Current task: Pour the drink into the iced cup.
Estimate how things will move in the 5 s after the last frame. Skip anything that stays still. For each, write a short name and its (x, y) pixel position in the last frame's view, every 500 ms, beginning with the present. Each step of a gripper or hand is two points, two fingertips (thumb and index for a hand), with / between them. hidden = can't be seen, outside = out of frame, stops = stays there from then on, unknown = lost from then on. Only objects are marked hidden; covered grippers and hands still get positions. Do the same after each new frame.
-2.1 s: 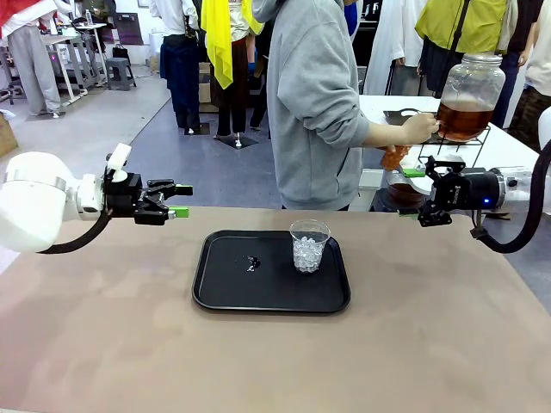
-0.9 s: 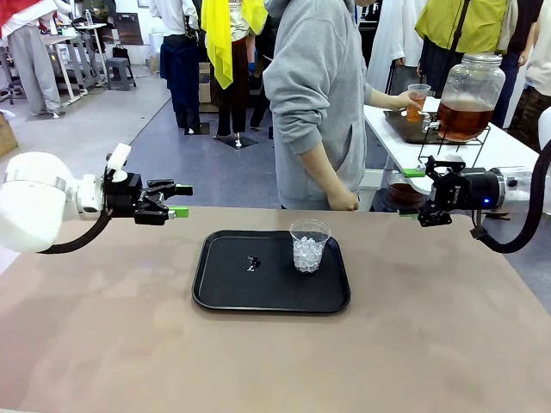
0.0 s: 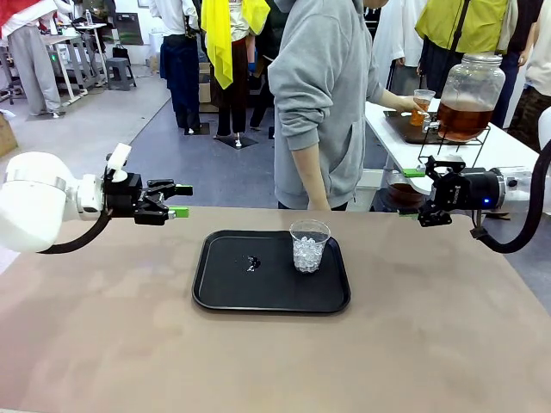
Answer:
hand on the left: (331, 218)/(325, 229) (327, 214)/(321, 226) (325, 215)/(319, 226) (316, 211)/(309, 219) (283, 207)/(275, 215) (267, 182)/(261, 192) (280, 187)/(279, 204) (294, 193)/(298, 215) (303, 197)/(311, 223) (298, 195)/(308, 220) (295, 196)/(306, 219)
hand on the right: (424, 111)/(427, 105) (376, 120)/(372, 127) outside outside (345, 201)/(350, 202) (350, 208)/(356, 211) (351, 208)/(357, 210) (353, 207)/(358, 210) (353, 207)/(359, 210) (350, 208)/(356, 212) (343, 209)/(350, 213)
robot's right gripper: (399, 213)/(403, 175) (399, 213)/(403, 175) (399, 213)/(403, 175) (399, 213)/(403, 175) (399, 213)/(403, 175) (399, 213)/(403, 175) (399, 213)/(403, 175) (399, 213)/(403, 175) (399, 213)/(403, 175) (396, 200)/(403, 172) (389, 190)/(397, 178)

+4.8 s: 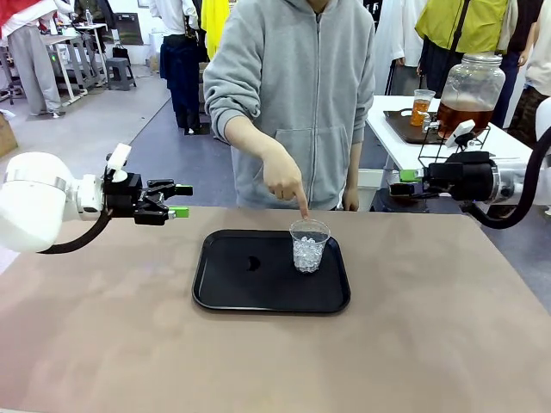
hand on the left: (296, 194)/(307, 219) (294, 198)/(305, 220) (294, 197)/(306, 218) (294, 197)/(307, 216) (293, 198)/(306, 218) (293, 199)/(306, 218) (293, 198)/(306, 218) (294, 198)/(307, 217) (292, 197)/(305, 215) (285, 191)/(300, 208) (258, 176)/(256, 184)
hand on the right: (346, 209)/(353, 213) (338, 210)/(345, 214) stops
robot's right gripper: (390, 192)/(399, 176) (389, 191)/(397, 179) (383, 184)/(391, 186) (366, 197)/(373, 216) (361, 201)/(367, 221) (358, 207)/(364, 228) (346, 218)/(350, 240) (339, 219)/(340, 242) (333, 229)/(334, 251) (330, 232)/(331, 254) (321, 235)/(323, 257)

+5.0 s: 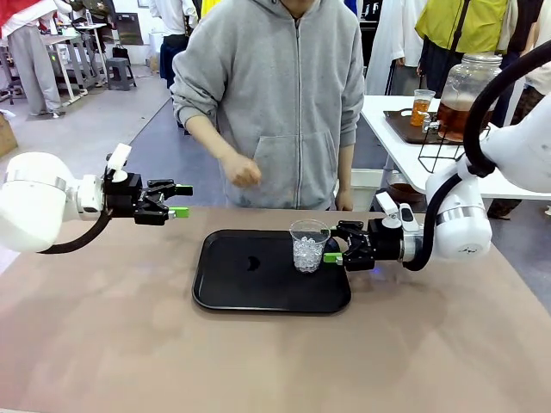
clear plastic cup with ice: (308, 247) (308, 247) (307, 246) (306, 246) (305, 245) (304, 246) (306, 227) (307, 203) (307, 184) stops
hand on the left: (258, 176)/(256, 184) (214, 206)/(208, 215) (217, 206)/(211, 217) (220, 207)/(214, 218) (223, 207)/(216, 219) (223, 207)/(217, 219) (224, 207)/(217, 219) (229, 207)/(222, 219) (238, 206)/(232, 218) (286, 160)/(289, 165) (306, 139)/(330, 137)
hand on the right: (339, 210)/(346, 214) (340, 210)/(347, 215) (339, 210)/(346, 215) (337, 211)/(344, 216) (336, 211)/(343, 216) (335, 211)/(343, 216) (335, 211)/(343, 216) (339, 210)/(346, 215) (344, 208)/(350, 213) (350, 208)/(355, 212) (354, 207)/(358, 212)
robot's right gripper: (321, 235)/(323, 257) (314, 238)/(318, 260) (306, 239)/(310, 261) (301, 239)/(303, 260) (297, 237)/(299, 258) (294, 238)/(296, 256) (296, 222)/(299, 239) (296, 182)/(299, 199) (295, 174)/(298, 190) stops

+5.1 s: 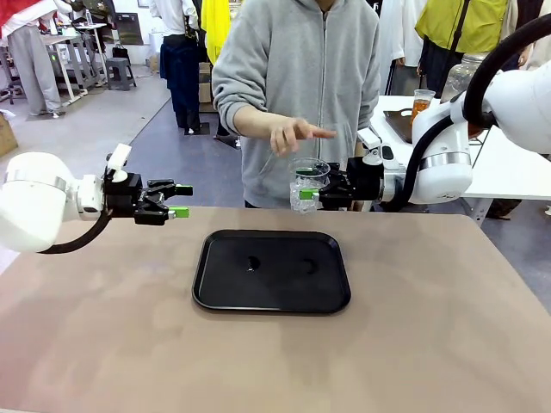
clear plastic cup with ice: (307, 186) (307, 186) (307, 186) (307, 185) (307, 185) (308, 184) (303, 184) (300, 182) (298, 182) (301, 192) (337, 176)
hand on the left: (307, 139)/(336, 134) (306, 161)/(331, 164) (307, 160)/(329, 165) (307, 160)/(328, 165) (307, 160)/(328, 165) (307, 159)/(328, 163) (301, 157)/(323, 163) (298, 156)/(320, 162) (296, 156)/(318, 163) (300, 166)/(318, 172) (339, 157)/(355, 161)
hand on the right: (355, 207)/(359, 212) (355, 206)/(360, 211) (356, 206)/(362, 211) (356, 206)/(362, 211) (356, 206)/(362, 211) (355, 206)/(360, 211) (355, 206)/(360, 211) (355, 207)/(361, 211) (353, 206)/(358, 209) (343, 200)/(349, 203) (348, 189)/(354, 191)
robot's right gripper: (295, 176)/(298, 192) (295, 176)/(298, 192) (295, 176)/(298, 192) (295, 176)/(298, 192) (295, 175)/(298, 192) (307, 175)/(311, 194) (347, 183)/(351, 200) (380, 199)/(387, 219) stops

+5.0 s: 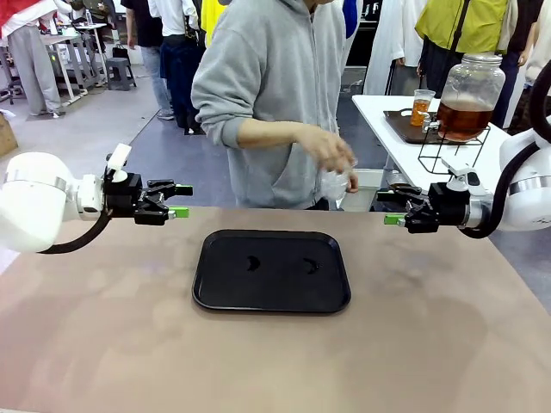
clear plastic cup with ice: (337, 176) (388, 146) (401, 147) (412, 149) (417, 152) stops
hand on the left: (339, 157)/(355, 161) (395, 130)/(407, 131) (420, 117)/(426, 120) (431, 111)/(435, 114) (436, 108)/(440, 113) (443, 107)/(447, 111) stops
hand on the right: (348, 189)/(354, 191) (375, 145)/(381, 138) (392, 149)/(402, 141) (404, 152)/(416, 143) (410, 154)/(422, 144) stops

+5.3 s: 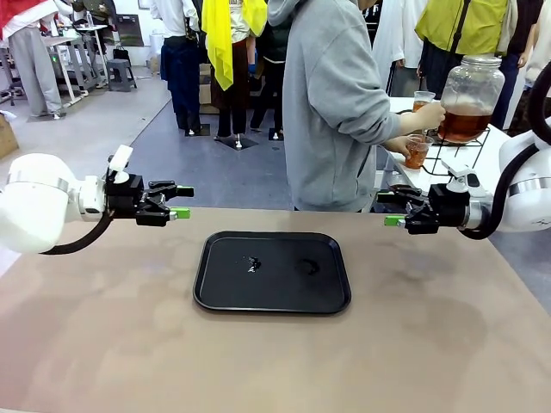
clear plastic cup with ice: (418, 151) (415, 151) (412, 151) (405, 146) (404, 129) (416, 118) (418, 126) stops
hand on the left: (440, 106)/(445, 111) (439, 105)/(445, 111) (438, 105)/(444, 110) (433, 114)/(438, 120) (416, 139)/(418, 147) (395, 166)/(392, 175) (383, 179)/(379, 189) (378, 190)/(373, 199) (372, 200)/(367, 207) (366, 206)/(360, 212) (335, 208)/(329, 217)
hand on the right: (409, 155)/(423, 145) (407, 154)/(420, 145) (404, 152)/(417, 145) (397, 147)/(411, 138) (397, 129)/(411, 119) (415, 115)/(425, 108) (422, 122)/(431, 115) (408, 124)/(410, 118) outside outside outside

